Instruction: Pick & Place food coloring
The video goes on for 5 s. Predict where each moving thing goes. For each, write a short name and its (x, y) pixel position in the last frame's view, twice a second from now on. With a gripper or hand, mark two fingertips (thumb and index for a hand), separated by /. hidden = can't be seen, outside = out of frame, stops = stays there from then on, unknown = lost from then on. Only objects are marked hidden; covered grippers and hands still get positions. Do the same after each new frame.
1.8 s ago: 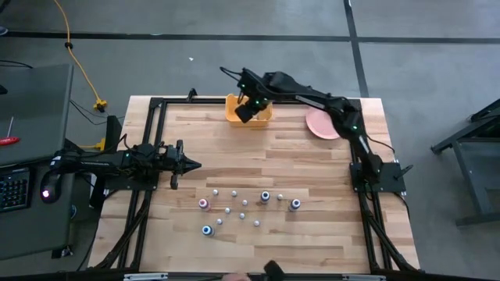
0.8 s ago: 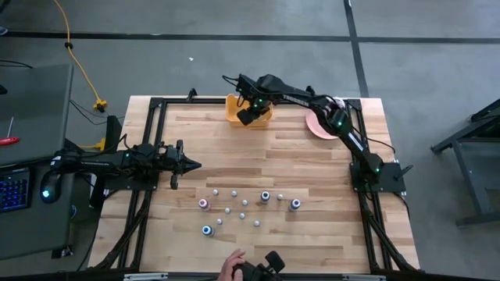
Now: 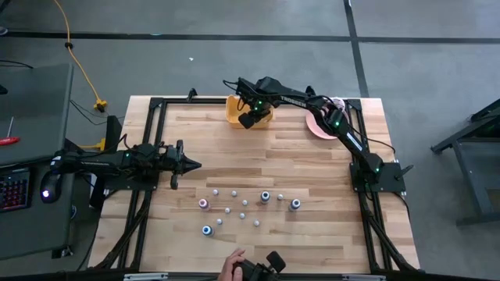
right gripper: (256, 115)/(252, 120) (258, 112)/(251, 121) (257, 108)/(250, 117) (256, 109)/(251, 119) (257, 128)/(253, 138) (264, 154)/(261, 165) (277, 173)/(274, 184) (291, 188)/(290, 199) (286, 189)/(286, 200) (283, 190)/(282, 200) (281, 190)/(281, 201)

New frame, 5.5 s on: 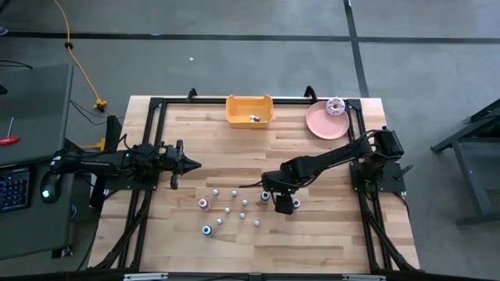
right gripper: (280, 191)/(280, 202) (279, 192)/(279, 201) (279, 194)/(279, 200) (279, 194)/(279, 200) (280, 192)/(280, 197) (281, 176)/(280, 181) (265, 143)/(264, 148) (253, 114)/(250, 119) (256, 105)/(253, 109) (248, 112)/(245, 116) (250, 108)/(245, 114)
human hand: outside outside outside outside outside outside outside outside (253, 279)/(256, 272) (241, 279)/(245, 272) (241, 279)/(245, 274)

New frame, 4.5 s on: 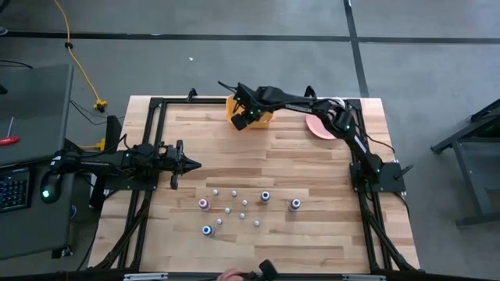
right gripper: (248, 112)/(245, 116) (250, 108)/(245, 114) (251, 105)/(245, 113) (256, 115)/(250, 124) (265, 145)/(262, 154) (275, 174)/(273, 185) (295, 190)/(293, 201) (295, 195)/(295, 210) (293, 198)/(293, 211) stops

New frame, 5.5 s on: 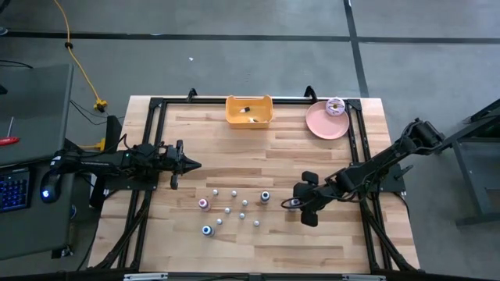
purple food coloring bottle: (295, 204) (285, 195) (275, 156) hidden hidden hidden (262, 107) hidden (261, 110) stops
right gripper: (291, 200)/(293, 209) (282, 191)/(283, 200) (274, 151)/(272, 161) (265, 123)/(260, 130) (258, 102)/(252, 108) (264, 99)/(257, 105) (265, 101)/(258, 107) (266, 108)/(259, 113) (266, 106)/(256, 114) (267, 99)/(255, 108) (273, 110)/(264, 121)

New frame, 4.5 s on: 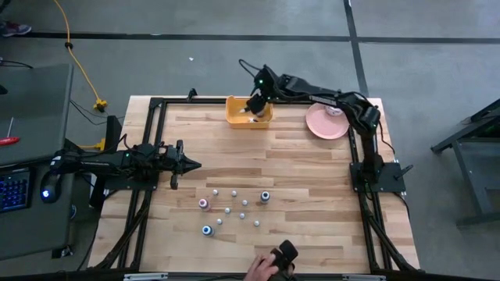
right gripper: (267, 99)/(255, 108) (273, 110)/(264, 121) (279, 121)/(273, 133) (284, 134)/(280, 147) (281, 158)/(279, 170) (279, 182)/(278, 193) (269, 187)/(269, 198) (265, 187)/(265, 198) (262, 185)/(263, 197) stops

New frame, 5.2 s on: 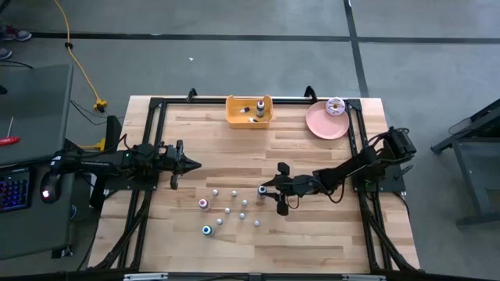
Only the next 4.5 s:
dark blue food coloring bottle: (262, 193) (262, 192) (256, 187) (245, 162) (245, 126) (251, 107) (249, 105) hidden hidden hidden
right gripper: (261, 185)/(260, 194) (260, 184)/(260, 194) (254, 180)/(253, 189) (245, 157)/(242, 165) (246, 121)/(241, 129) (252, 104)/(246, 111) (252, 102)/(245, 109) (247, 100)/(241, 106) (250, 101)/(244, 108) (251, 101)/(244, 108)

